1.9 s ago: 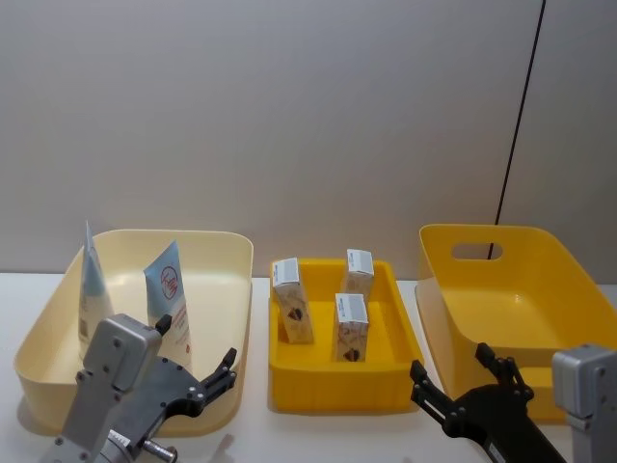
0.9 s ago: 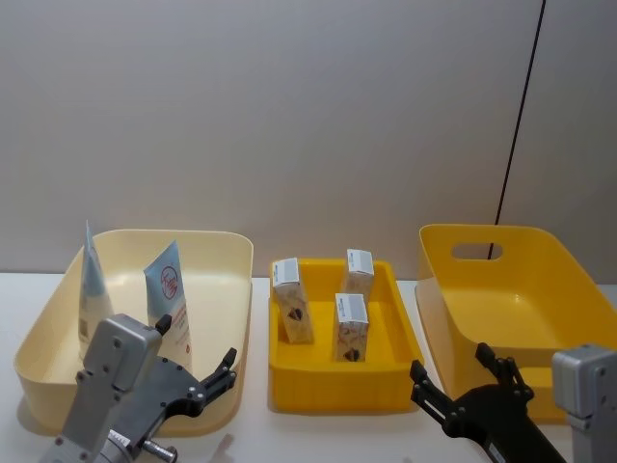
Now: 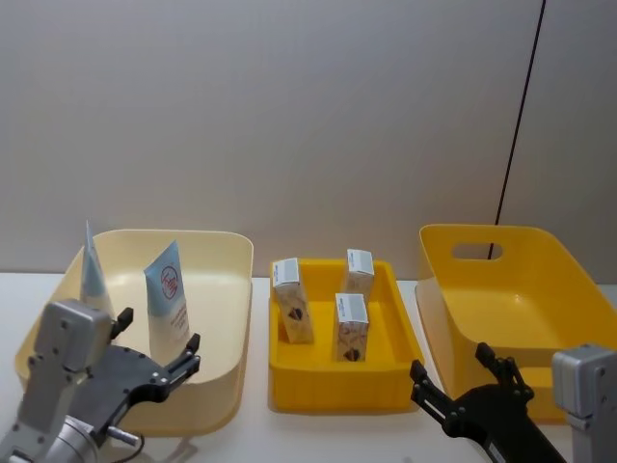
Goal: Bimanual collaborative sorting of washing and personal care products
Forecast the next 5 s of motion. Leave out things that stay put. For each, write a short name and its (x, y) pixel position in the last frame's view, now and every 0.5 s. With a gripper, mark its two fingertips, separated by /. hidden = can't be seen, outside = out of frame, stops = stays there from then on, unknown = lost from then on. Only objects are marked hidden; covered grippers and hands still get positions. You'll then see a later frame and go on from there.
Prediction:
blue and white cleanser tube: (169, 314) (169, 314) (169, 314) (169, 314) (163, 312) (155, 298) (166, 265) (203, 245) (260, 261) (283, 272) (296, 280)
left gripper: (129, 311)/(197, 337) (122, 302)/(186, 321) (119, 292)/(179, 306) (131, 285)/(184, 297) (143, 286)/(176, 291) (142, 273)/(166, 276) (154, 244)/(175, 247) (192, 226)/(212, 229) (251, 240)/(269, 245) (276, 250)/(292, 257) (290, 258)/(306, 266)
right gripper: (415, 364)/(481, 346) (415, 364)/(481, 346) (415, 364)/(481, 346) (415, 364)/(481, 346) (415, 364)/(481, 346) (415, 364)/(481, 346) (415, 364)/(481, 346) (415, 360)/(481, 342) (415, 359)/(481, 341) (386, 355)/(452, 335) (350, 350)/(415, 326)

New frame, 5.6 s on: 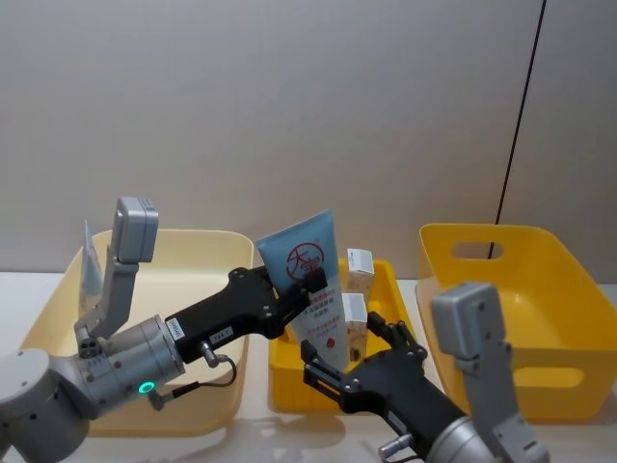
blue and white cleanser tube: (311, 289) (312, 290) (313, 304) (319, 374) (321, 371) (322, 369) (326, 363) (333, 359) (363, 349) (402, 319) (458, 257)
left gripper: (308, 267)/(323, 277) (308, 267)/(324, 277) (309, 266)/(325, 277) (310, 261)/(329, 280) (305, 255)/(338, 287) stops
right gripper: (306, 343)/(371, 315) (290, 340)/(358, 311) (281, 338)/(347, 311) (281, 338)/(336, 314) (282, 335)/(335, 312) (285, 333)/(339, 310) (286, 327)/(349, 305) (292, 324)/(360, 301) (329, 311)/(405, 292) (370, 269)/(452, 269) (430, 206)/(519, 214)

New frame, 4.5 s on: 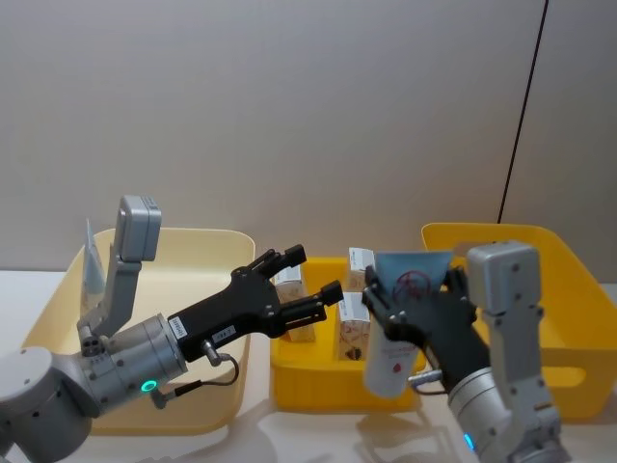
blue and white cleanser tube: (402, 319) (458, 257) (518, 216) (554, 225) (556, 248) (548, 267) (546, 279) (551, 281) (556, 284) (561, 288) (554, 306)
right gripper: (370, 269)/(452, 269) (430, 206)/(519, 214) (492, 166)/(577, 183) (530, 174)/(605, 193) (532, 198)/(606, 213) (519, 217)/(598, 227) (515, 228)/(595, 235) (522, 230)/(600, 236) (530, 231)/(605, 236) (539, 229)/(615, 236) (543, 228)/(615, 236)

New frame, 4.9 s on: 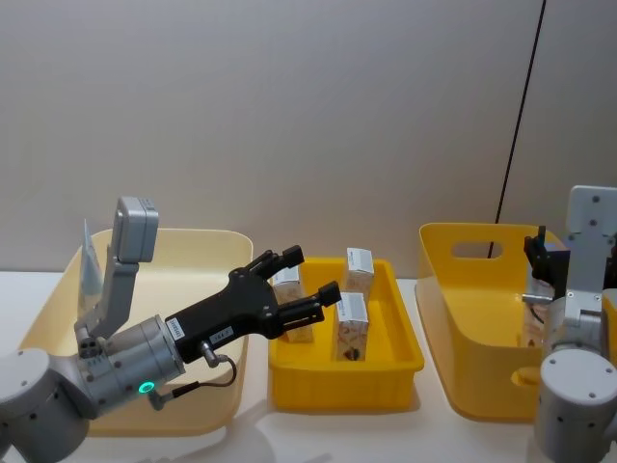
blue and white cleanser tube: (551, 305) (563, 312) stops
left gripper: (300, 254)/(337, 291) (300, 254)/(337, 291) (300, 254)/(337, 291) (303, 254)/(340, 291) (300, 257)/(338, 294) (273, 275)/(318, 311) (247, 293)/(298, 329) (222, 308)/(278, 343) (203, 310)/(263, 344) (185, 312)/(248, 346) (170, 313)/(235, 347)
right gripper: (543, 228)/(615, 236) (544, 228)/(615, 236) (552, 226)/(615, 236) (560, 221)/(615, 233) (540, 223)/(615, 230) (501, 266)/(575, 265) (463, 308)/(533, 301) (430, 343)/(498, 329) (422, 345)/(488, 330) (414, 347)/(479, 331) (401, 345)/(465, 327)

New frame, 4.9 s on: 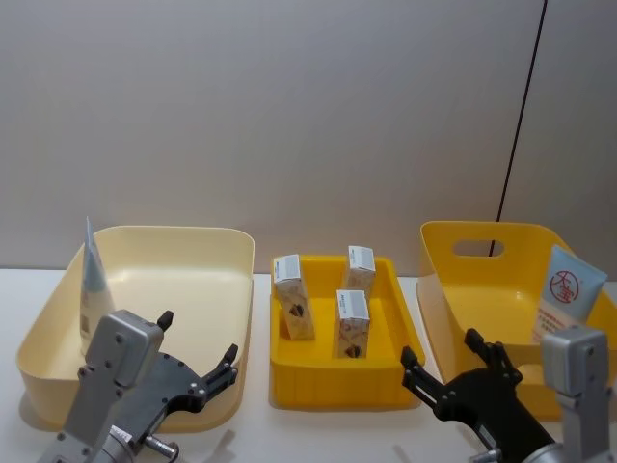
small patterned carton with white top: (351, 328) (351, 328) (351, 328) (351, 328) (351, 328) (351, 328) (348, 329) (349, 317) (390, 267) (456, 225) (506, 229)
right gripper: (407, 349)/(471, 332) (379, 326)/(439, 309) (352, 311)/(410, 296) (331, 306)/(389, 293) (329, 311)/(388, 300) (323, 318)/(379, 309) (328, 318)/(369, 313) (335, 304)/(372, 303) (378, 253)/(417, 255) (446, 208)/(486, 214) (499, 208)/(539, 217)

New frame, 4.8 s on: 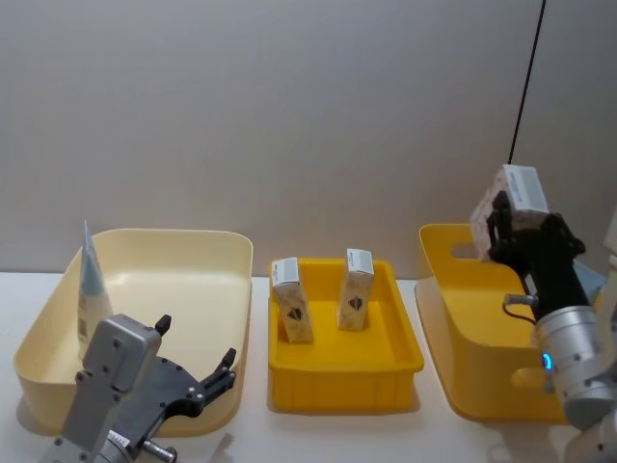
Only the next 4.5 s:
small patterned carton with white top: (507, 214) (503, 252) (499, 290) (494, 305) (489, 319) (484, 335) (484, 337) stops
right gripper: (501, 194)/(542, 203) (494, 230)/(535, 238) (487, 266)/(529, 273) (480, 282)/(522, 289) (472, 286)/(521, 291) (463, 286)/(525, 286) (459, 281)/(523, 279) (455, 276)/(521, 273) (443, 299)/(509, 292) (427, 339)/(493, 325)

